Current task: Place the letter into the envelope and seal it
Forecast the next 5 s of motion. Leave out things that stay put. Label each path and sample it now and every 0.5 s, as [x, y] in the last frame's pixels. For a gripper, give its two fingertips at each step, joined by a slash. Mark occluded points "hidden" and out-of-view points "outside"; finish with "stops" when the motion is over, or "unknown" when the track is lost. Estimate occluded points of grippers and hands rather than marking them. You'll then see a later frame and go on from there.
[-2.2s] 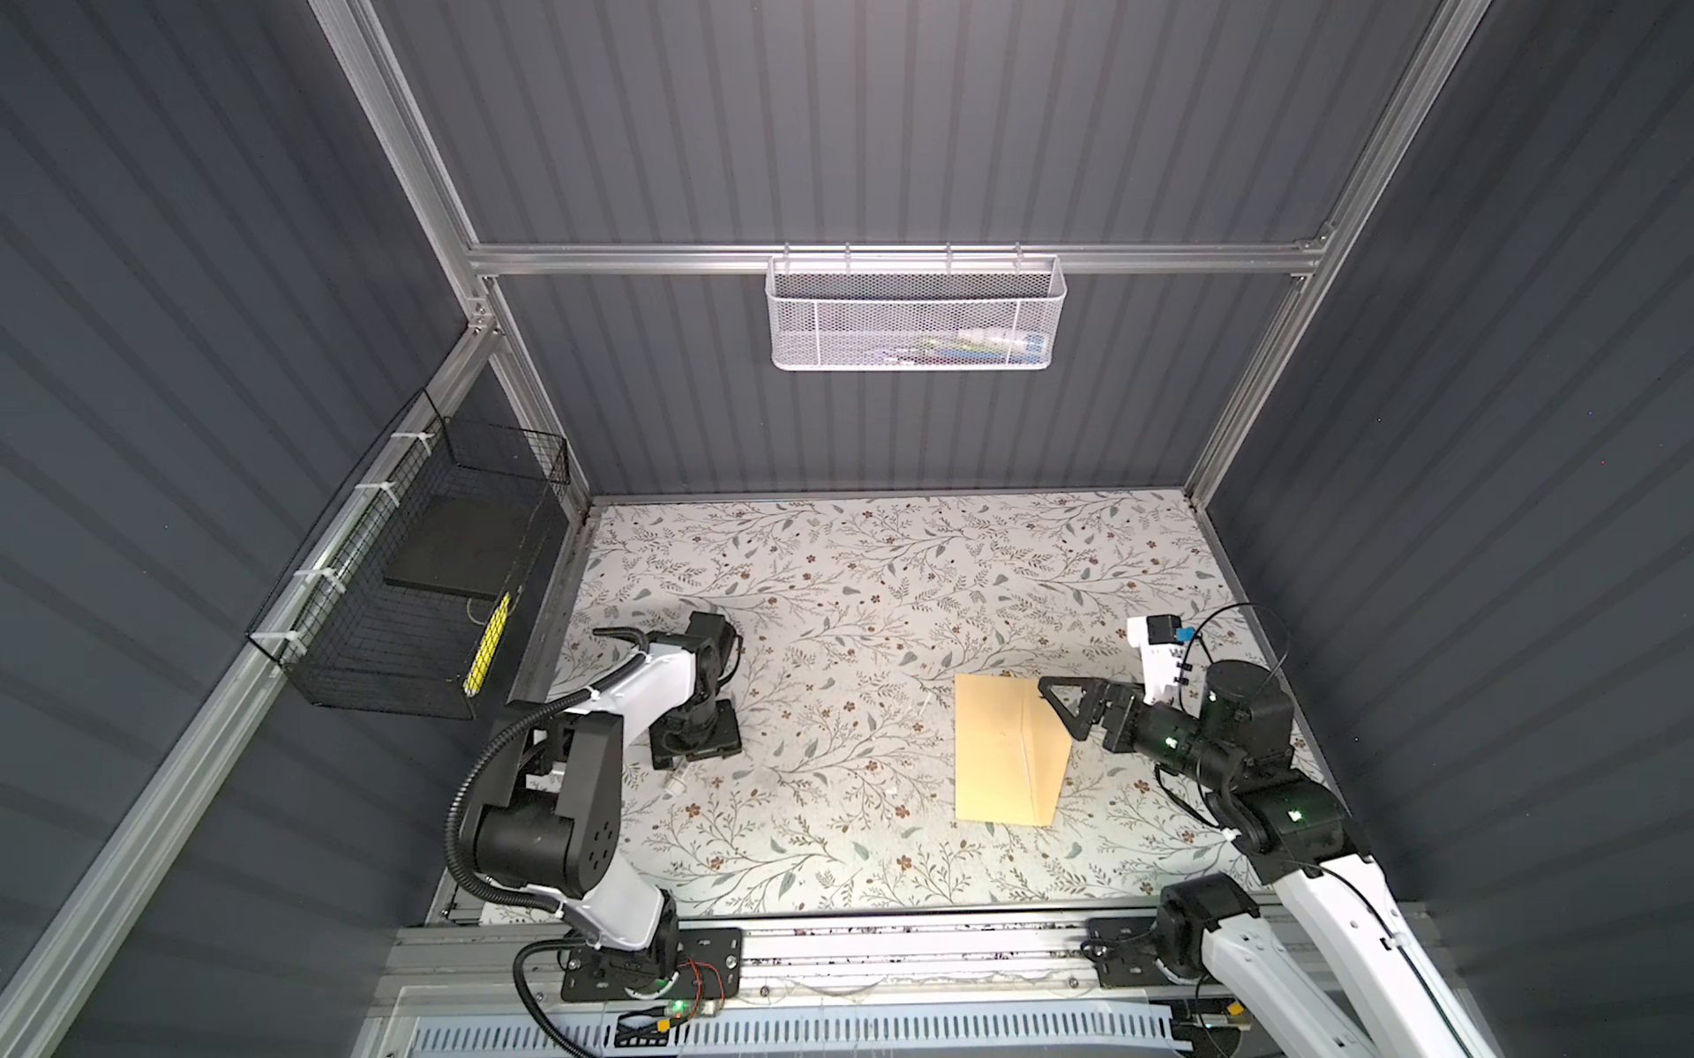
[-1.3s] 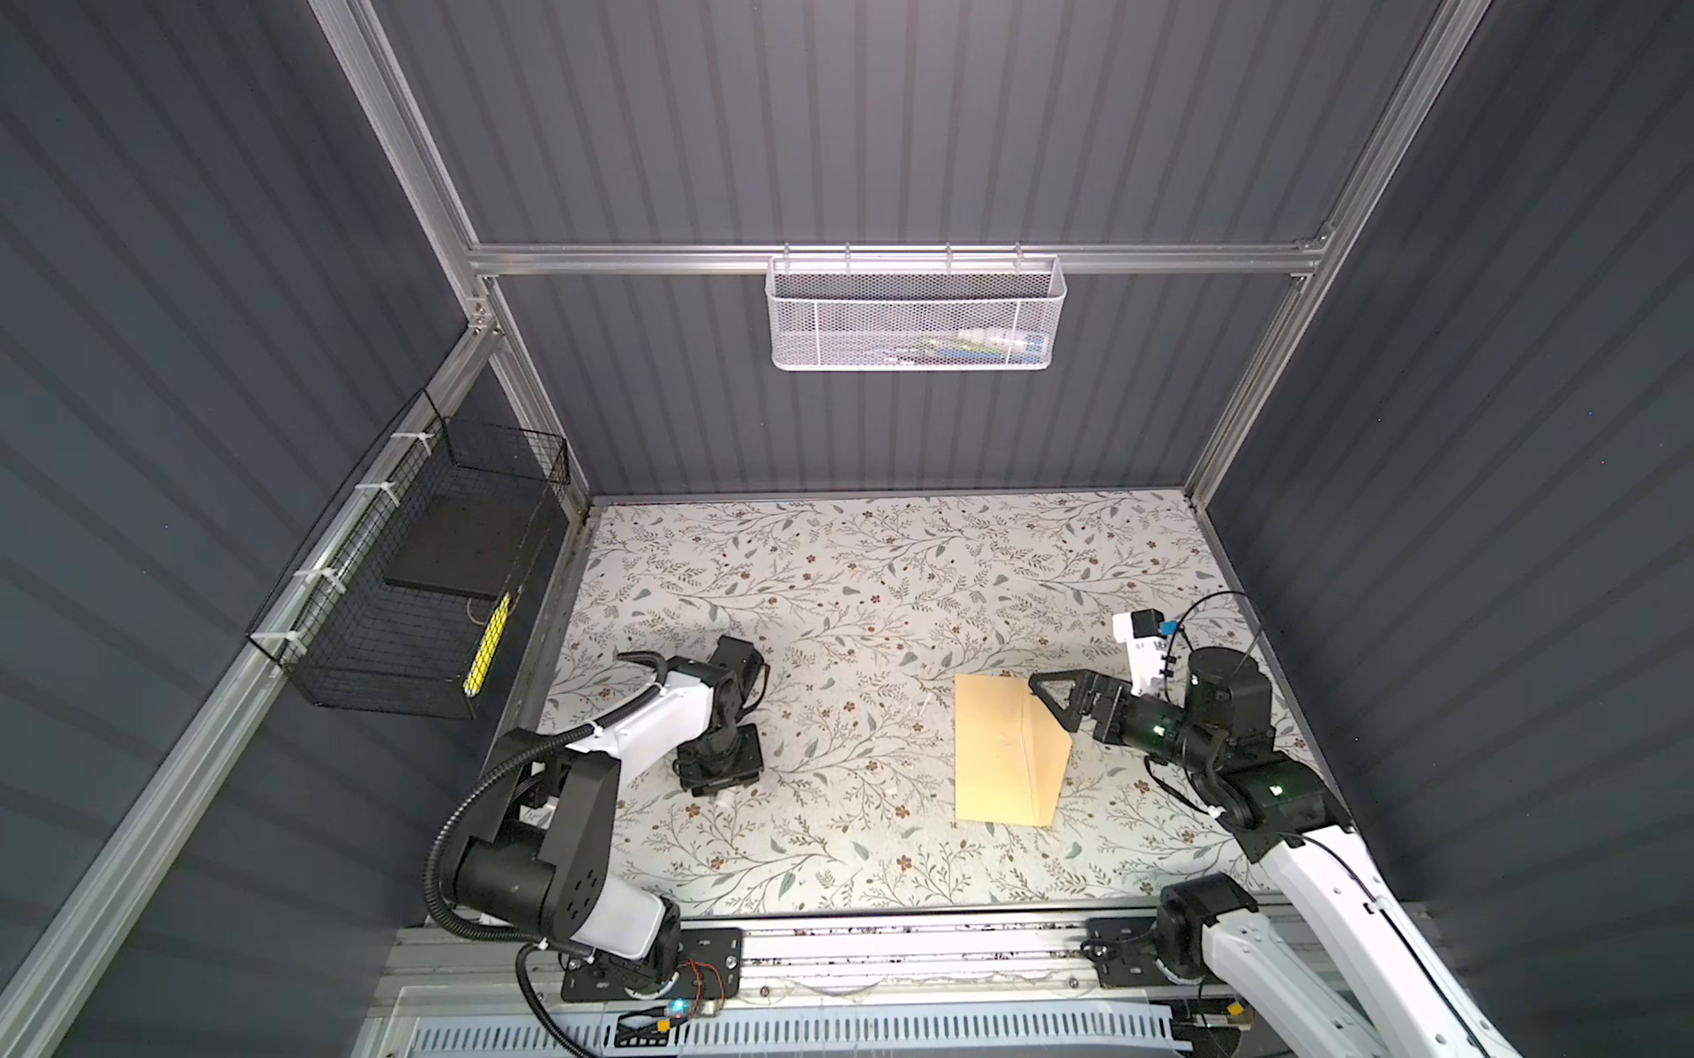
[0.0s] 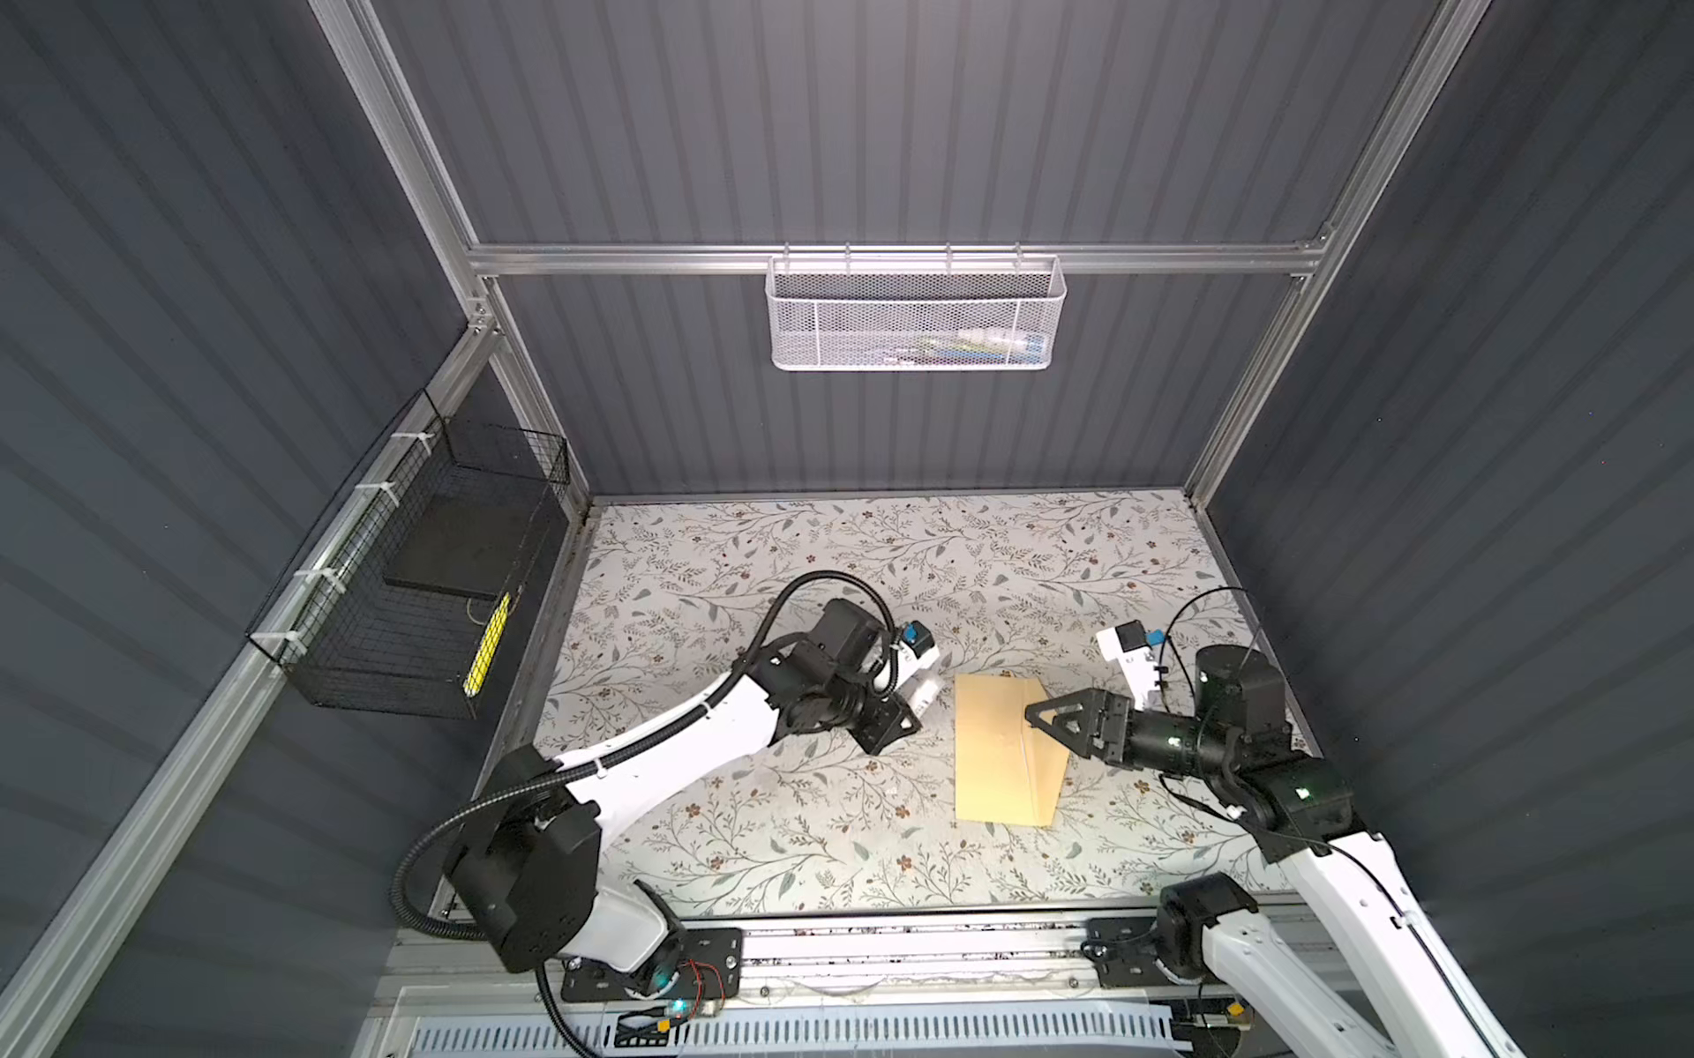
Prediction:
white glue stick: [921, 698] [956, 713] [969, 722] stops
robot's left gripper: [905, 715]/[915, 726] [946, 726]/[954, 738] [956, 737]/[964, 749] stops
robot's right gripper: [1026, 712]/[1050, 721] [997, 717]/[1017, 723] [979, 694]/[993, 700] [978, 693]/[986, 697] [976, 694]/[986, 700] [979, 700]/[985, 704] [985, 695]/[993, 699] [992, 694]/[1001, 699] [1016, 677]/[1025, 682] [1048, 667]/[1058, 673] [1093, 674]/[1105, 682]

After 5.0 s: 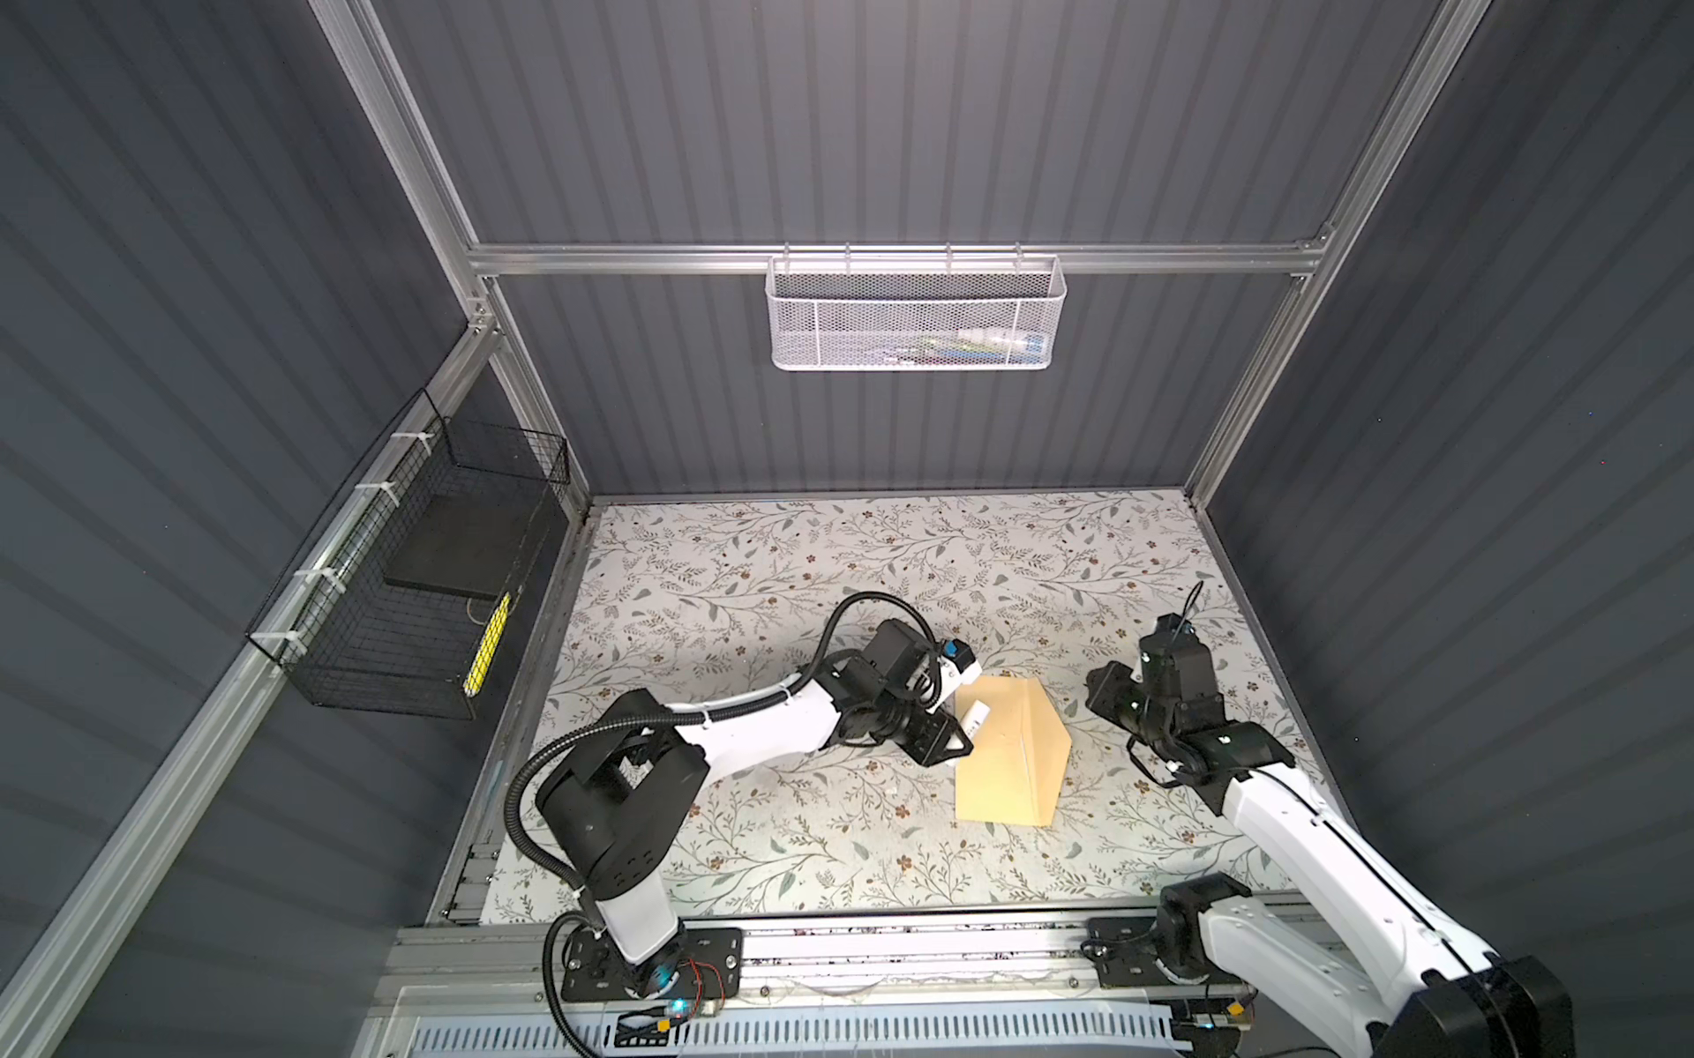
white glue stick: [974, 722] [976, 691] [979, 660] [981, 647] [982, 647] [980, 648] [979, 649] [976, 653] [957, 642] [931, 613] [925, 603]
robot's left gripper: [960, 742]/[970, 751] [974, 702]/[986, 708] [976, 678]/[988, 681] [981, 668]/[993, 671] [981, 668]/[993, 671] [980, 670]/[992, 673] [980, 671]/[992, 673] [977, 676]/[989, 678] [958, 664]/[969, 664] [939, 617]/[946, 610] [939, 612]/[944, 603]
robot's right gripper: [1093, 674]/[1105, 681] [1126, 700]/[1142, 709] [1118, 695]/[1138, 707] [1113, 698]/[1136, 712] [1112, 700]/[1137, 715] [1104, 701]/[1132, 717] [1103, 701]/[1136, 720] [1093, 697]/[1139, 725] [1076, 629]/[1128, 659] [1021, 649]/[1058, 640] [950, 676]/[983, 647]

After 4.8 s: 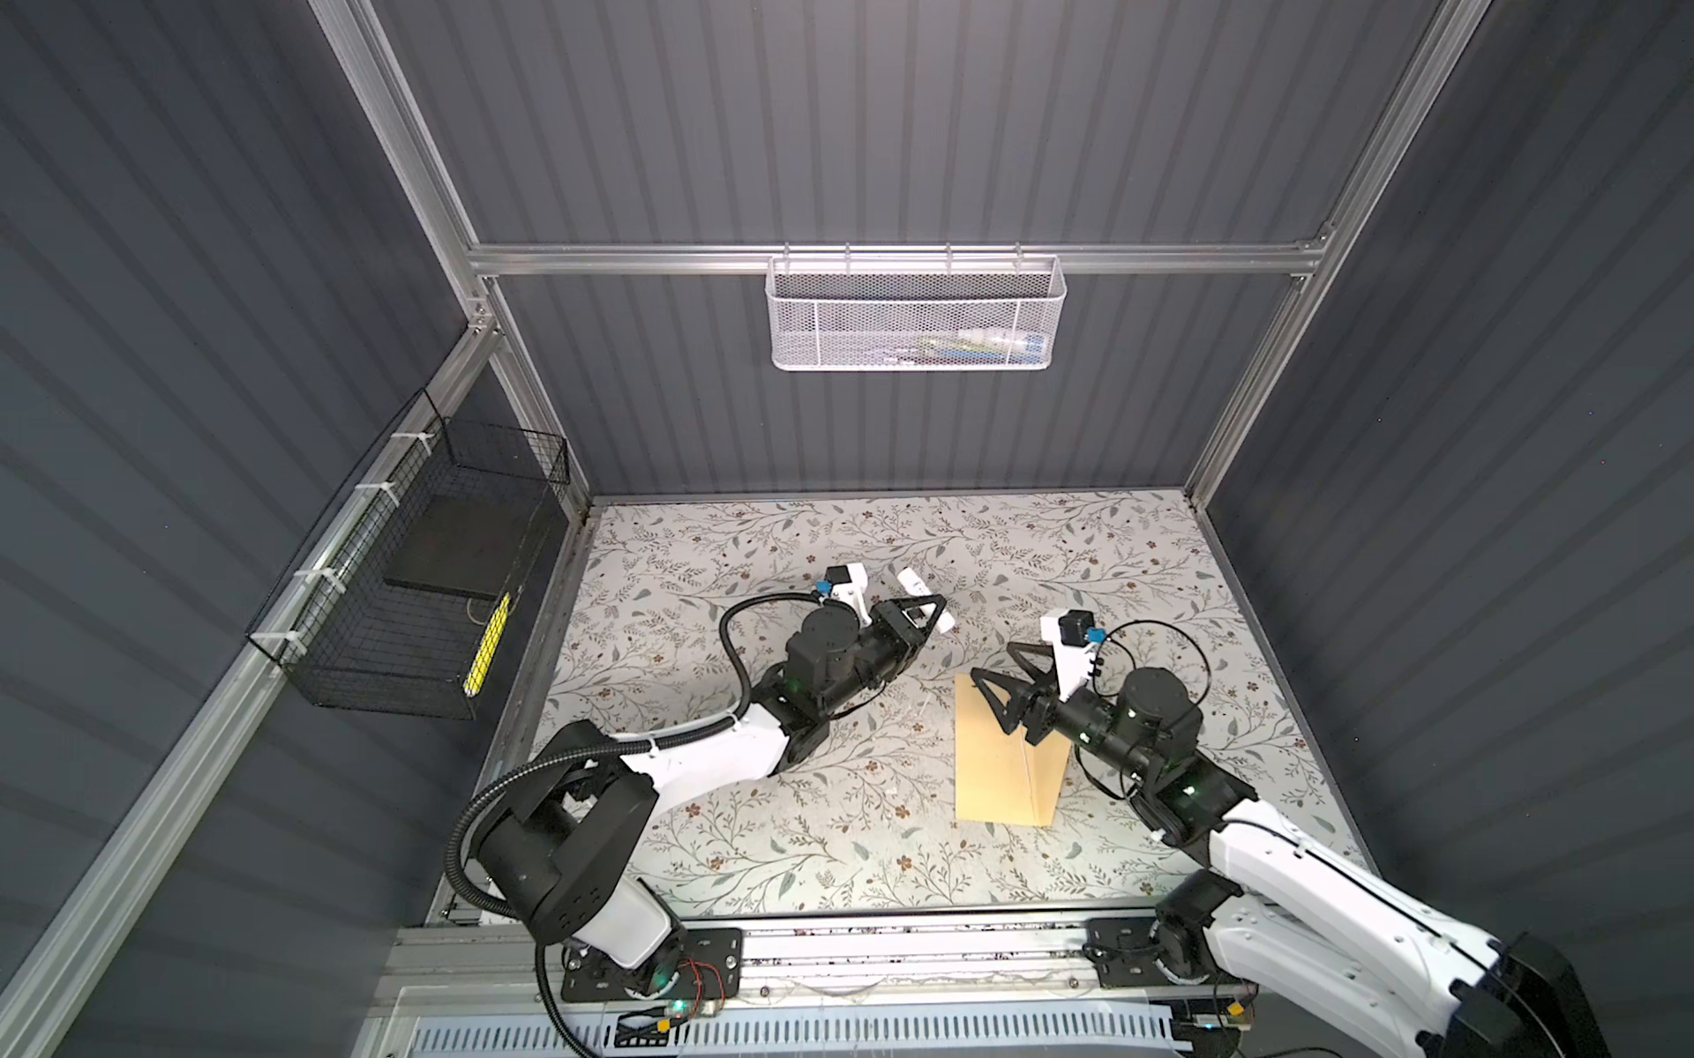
white glue stick: [926, 600] [924, 606] [924, 606] [926, 611] [926, 611] [924, 637] [917, 635] [920, 635] [917, 622] stops
robot's left gripper: [939, 610]/[944, 601] [938, 615]/[942, 606] [938, 617]/[943, 608] [939, 622]/[943, 612] [942, 622]/[946, 613] [925, 628]/[931, 606] [917, 616]/[920, 607] [925, 618]/[927, 609] [928, 602]/[930, 594] [922, 589]/[924, 582] [913, 584]/[915, 577]
robot's right gripper: [974, 671]/[1007, 647] [944, 657]/[979, 628] [930, 646]/[960, 620] [930, 635]/[951, 617] [934, 632]/[945, 623] [923, 650]/[933, 640] [922, 653]/[932, 643] [924, 654]/[934, 646] [922, 641]/[931, 639] [919, 628]/[922, 633] [920, 618]/[919, 630]

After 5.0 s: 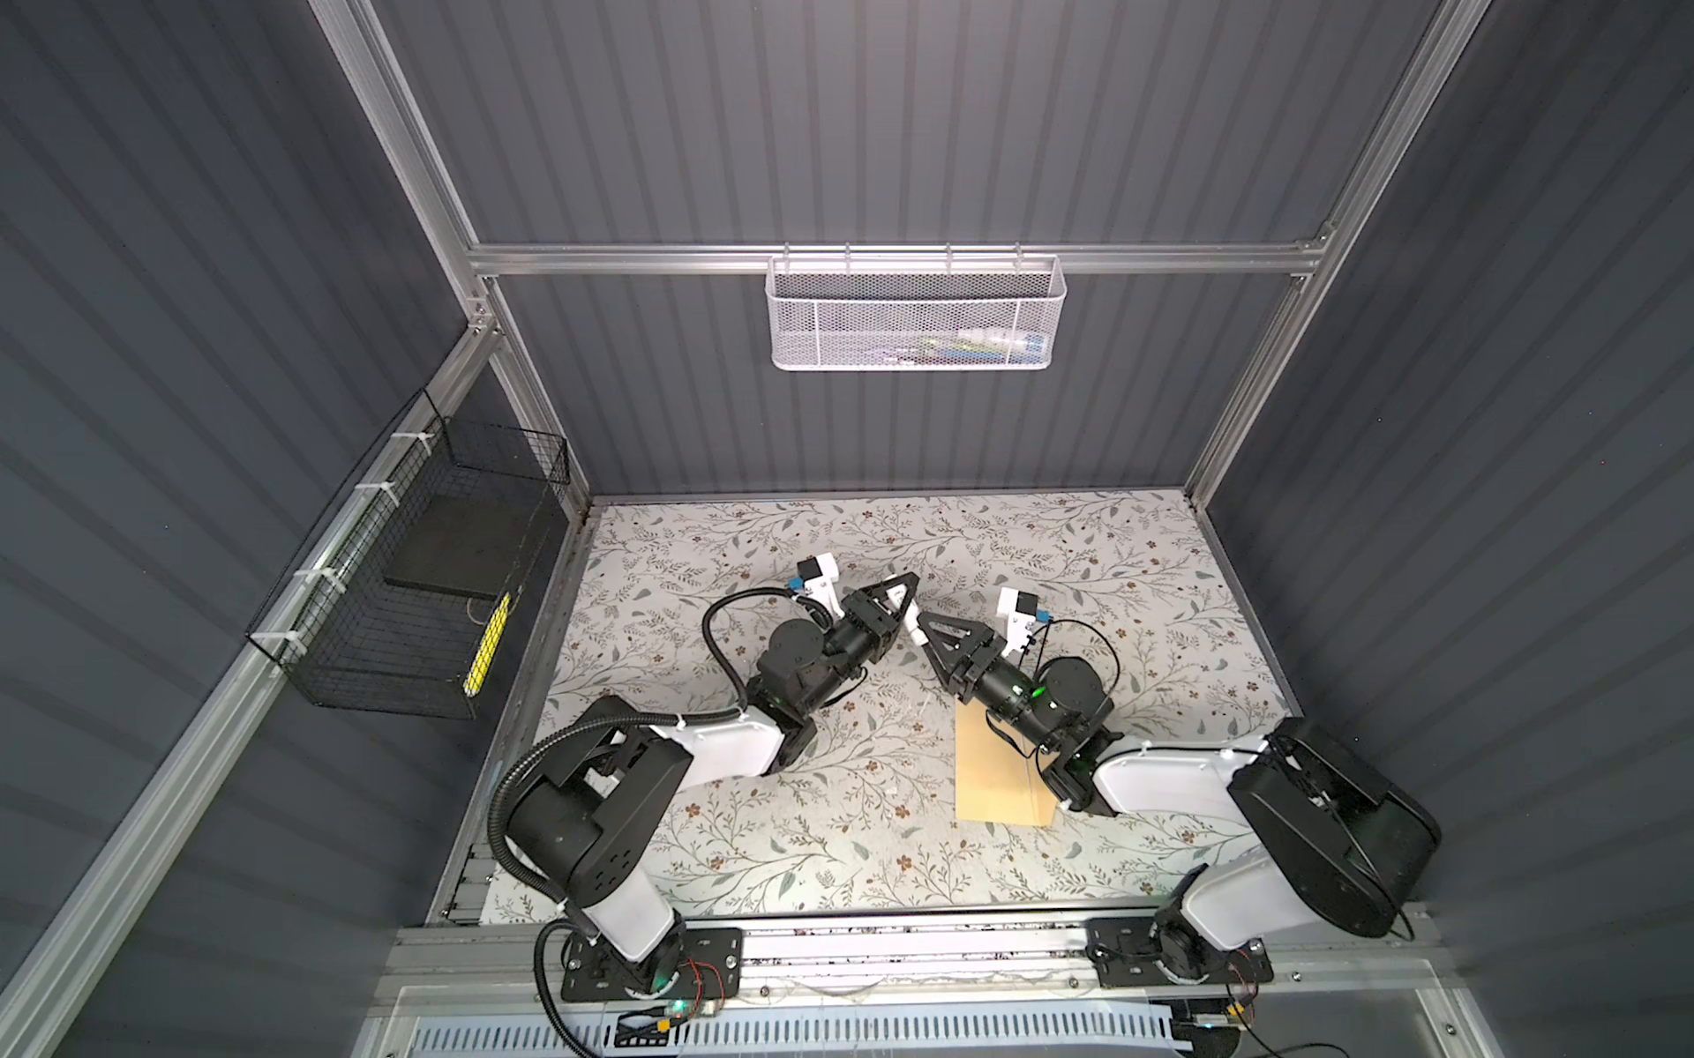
white glue stick: [908, 614] [897, 614] [898, 613] [899, 612] [900, 611] [899, 610] [897, 608] [894, 603] [892, 597] stops
robot's left gripper: [913, 584]/[915, 577] [901, 588]/[904, 579] [903, 586]/[906, 577] [902, 586]/[905, 576] [901, 585]/[904, 576] [900, 584]/[903, 574] [900, 583]/[903, 573] [896, 577]/[899, 567] [890, 569]/[891, 560] [887, 551]/[887, 543] [904, 558]/[905, 551]
robot's right gripper: [920, 618]/[919, 630] [930, 634]/[960, 625] [926, 647]/[970, 607] [904, 650]/[939, 612] [900, 652]/[926, 623] [899, 637]/[919, 616] [903, 632]/[917, 618] [901, 624]/[913, 613] [898, 613]/[910, 605] [905, 590]/[911, 592] [919, 564]/[917, 575]

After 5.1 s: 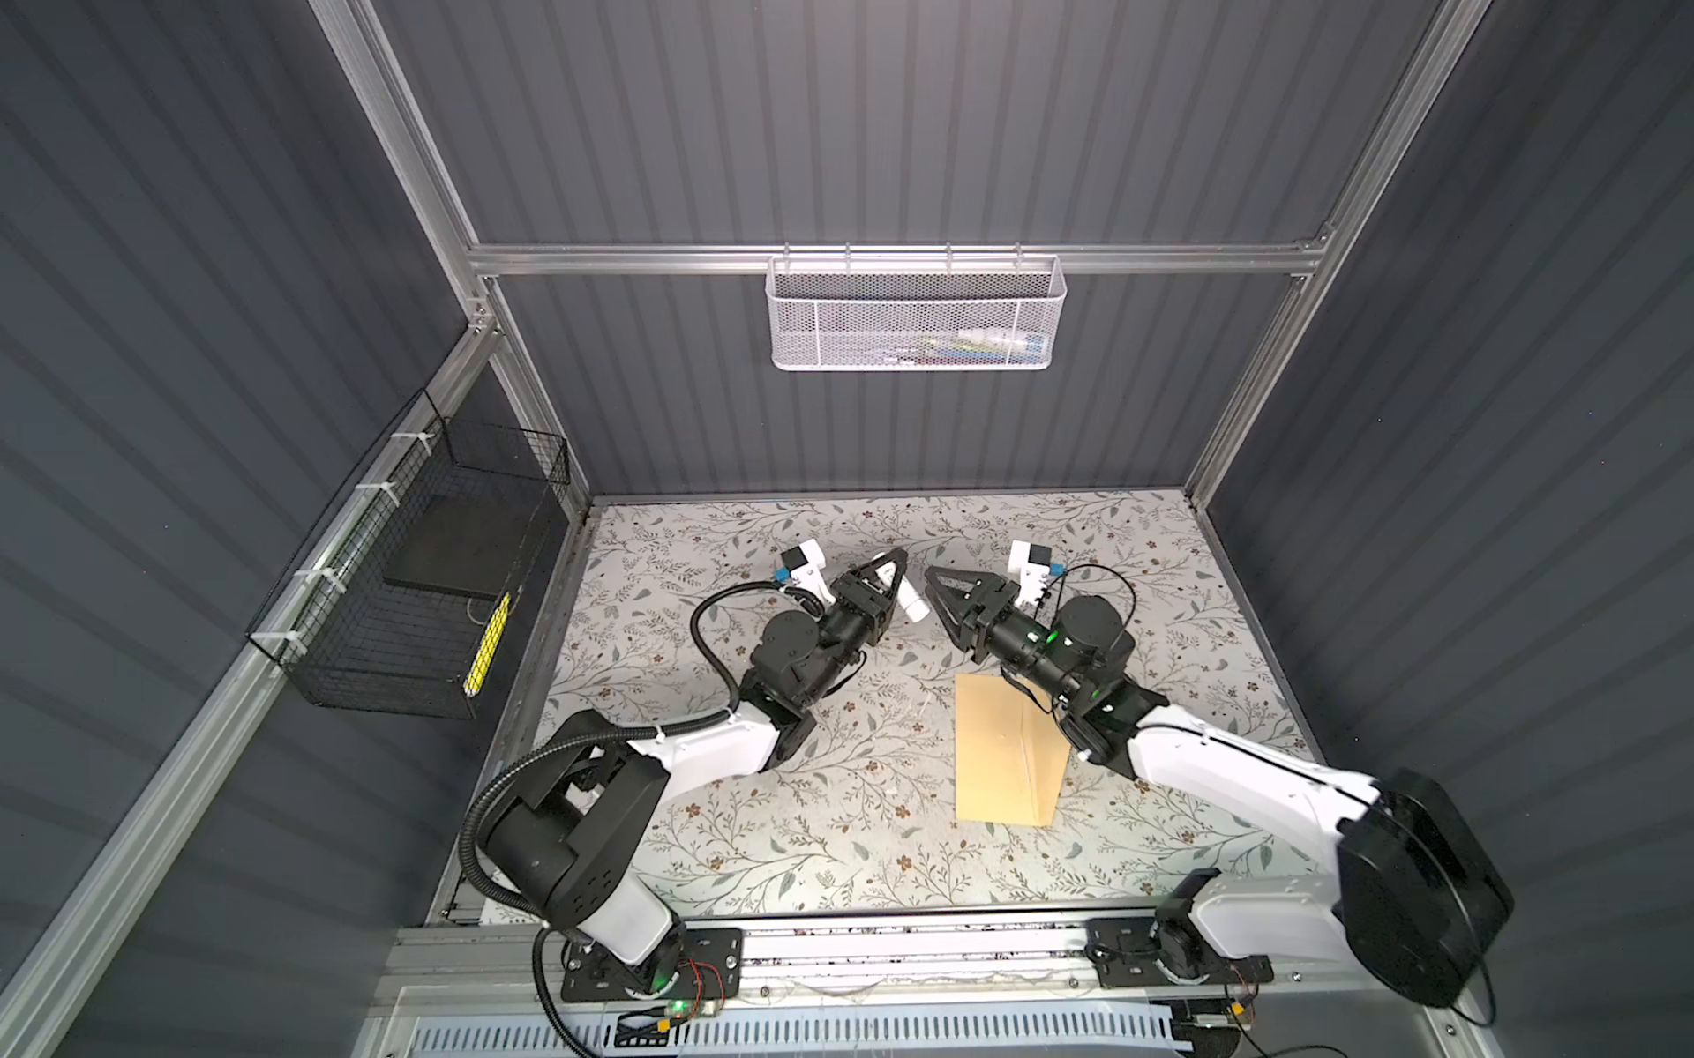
robot's right gripper: [929, 571]/[928, 585] [937, 641]/[977, 609] [899, 650]/[928, 612] [905, 631]/[927, 606] [908, 628]/[924, 610] [911, 622]/[923, 609] [911, 620]/[924, 607] [910, 615]/[922, 604] [913, 606]/[925, 602] [934, 593]/[938, 600] [978, 586]/[980, 600]

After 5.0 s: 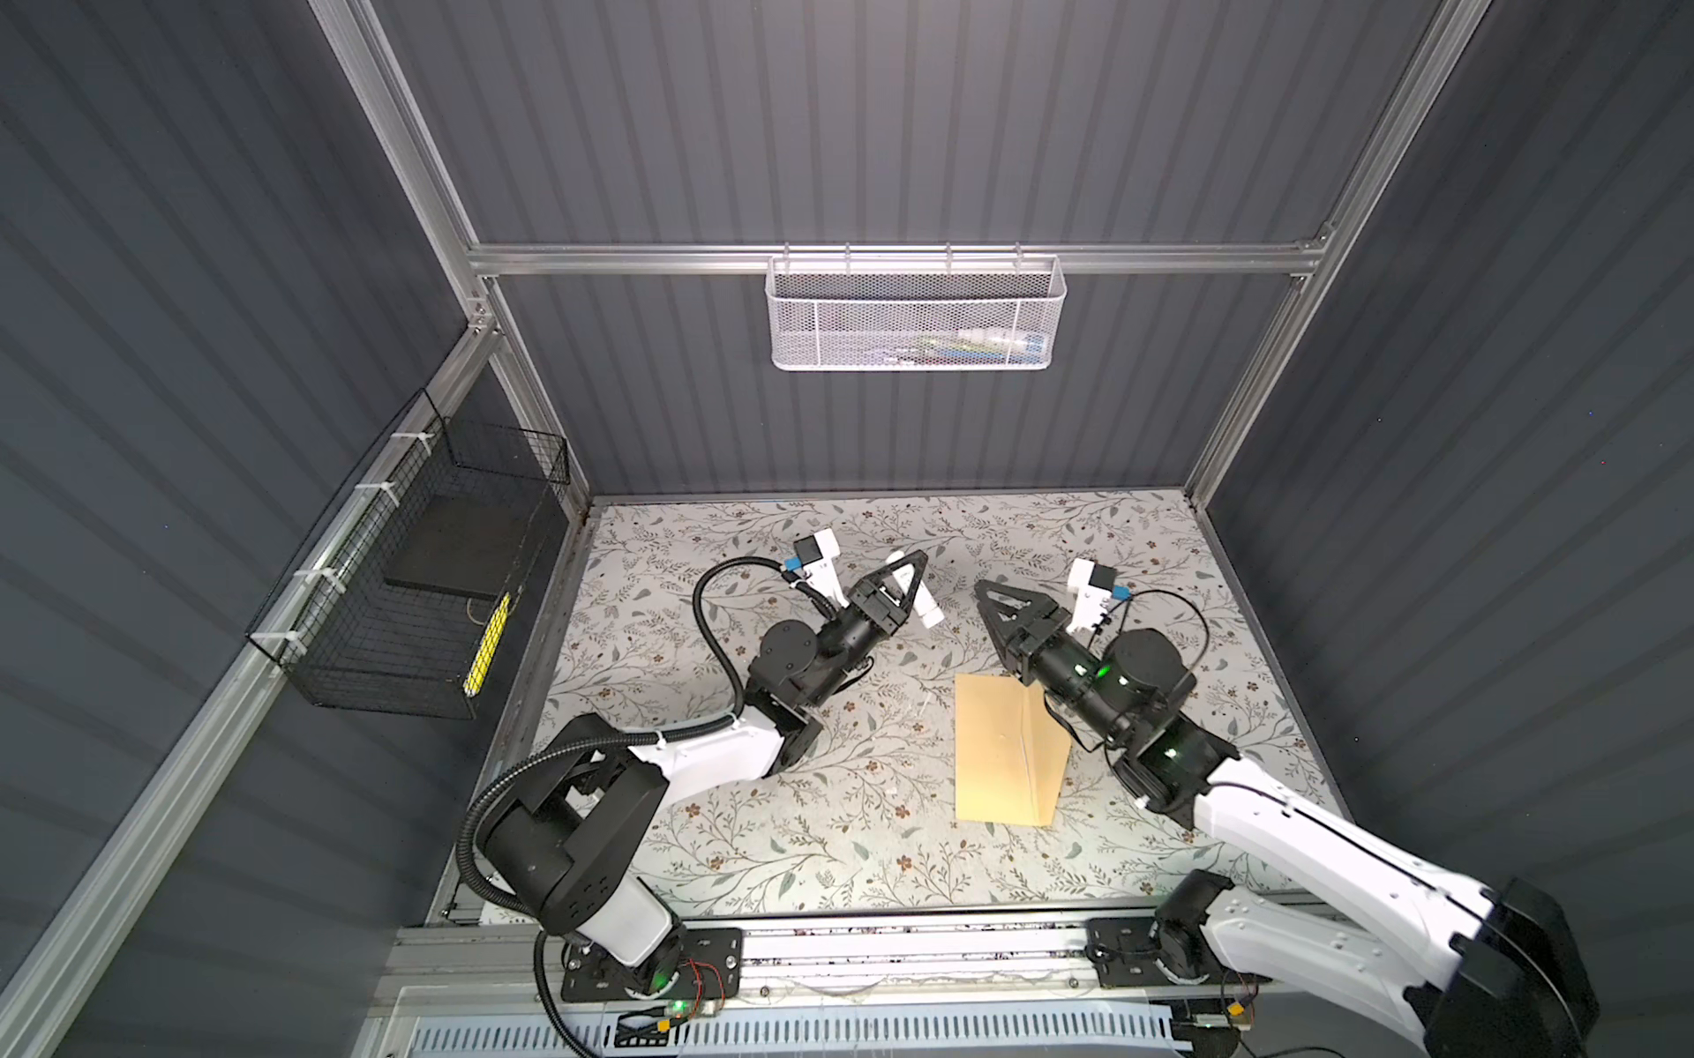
robot's left gripper: [922, 560]/[925, 557] [950, 551]/[957, 558] [953, 559]/[961, 567] [908, 562]/[913, 555] stops
robot's right gripper: [978, 586]/[980, 600] [993, 646]/[1018, 629] [938, 677]/[971, 632] [914, 651]/[948, 614] [903, 639]/[932, 610] [902, 622]/[925, 600] [907, 617]/[924, 601] [908, 606]/[921, 594] [913, 603]/[931, 587] [918, 628]/[960, 592] [907, 619]/[941, 590]

